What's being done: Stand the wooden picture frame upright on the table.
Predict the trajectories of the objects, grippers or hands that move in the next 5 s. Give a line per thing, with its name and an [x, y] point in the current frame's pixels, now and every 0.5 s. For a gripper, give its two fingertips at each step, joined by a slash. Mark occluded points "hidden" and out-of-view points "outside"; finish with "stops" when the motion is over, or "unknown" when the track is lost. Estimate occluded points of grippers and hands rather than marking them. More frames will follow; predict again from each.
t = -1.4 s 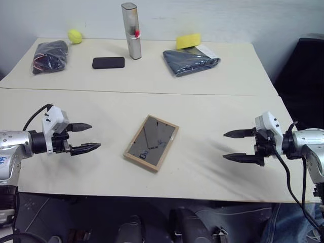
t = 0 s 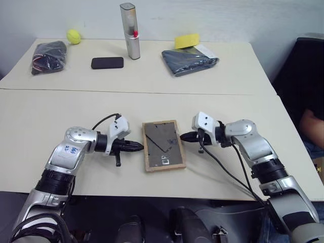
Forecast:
wooden picture frame: [164, 146] [164, 146] [160, 145] [159, 143] [161, 141] [155, 135] [155, 131] [150, 127] [153, 120] [160, 119] [161, 134]
left gripper: [143, 146]/[144, 148] [137, 155]/[141, 155] [154, 153]/[159, 151] [154, 153]/[157, 151] [154, 152]/[158, 150] [149, 146]/[152, 144] [148, 142]/[151, 140] [141, 137]/[145, 133] [115, 130]/[123, 145] [112, 129]/[122, 148] [111, 126]/[120, 146]
right gripper: [180, 136]/[180, 138] [186, 145]/[187, 147] [178, 151]/[178, 153] [180, 150]/[181, 155] [165, 119]/[163, 140] [182, 117]/[179, 141] [179, 111]/[179, 133] [165, 112]/[166, 124] [165, 121]/[164, 131] [170, 129]/[168, 135] [176, 140]/[175, 150]

